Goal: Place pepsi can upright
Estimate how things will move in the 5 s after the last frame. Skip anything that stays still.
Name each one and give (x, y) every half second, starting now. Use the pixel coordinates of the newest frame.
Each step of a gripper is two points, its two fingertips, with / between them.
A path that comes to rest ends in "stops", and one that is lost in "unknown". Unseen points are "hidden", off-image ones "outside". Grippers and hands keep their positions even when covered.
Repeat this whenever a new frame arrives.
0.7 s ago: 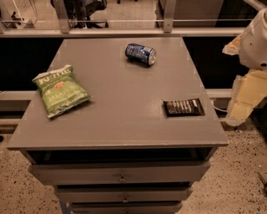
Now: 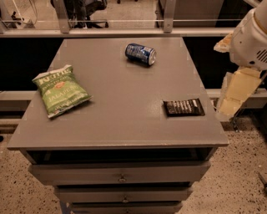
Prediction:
robot gripper: (221, 117)/(216, 48) (194, 98)/(194, 48) (168, 79)/(172, 48) (145, 63)/(154, 46) (131, 53)/(142, 39) (123, 52)/(135, 37) (118, 55)/(131, 38) (119, 61)/(133, 42) (121, 65)/(136, 45) (126, 64)/(137, 48) (130, 57)/(137, 45)

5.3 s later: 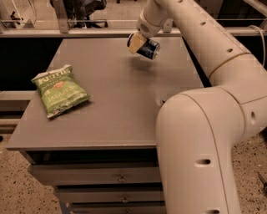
blue pepsi can: (144, 46) (153, 40) (165, 38) (172, 39) (170, 44) (167, 51) (164, 57) (166, 61) (169, 62) (171, 63) (171, 64)
robot gripper: (131, 51)/(139, 41) (140, 44)/(146, 33) (154, 40)/(159, 28) (163, 39)/(167, 27) (163, 43)/(165, 31) (161, 49)/(164, 38) (159, 54)/(163, 45) (162, 59)/(164, 48) (164, 61)/(167, 50) (169, 69)/(170, 50) (183, 75)/(181, 45)

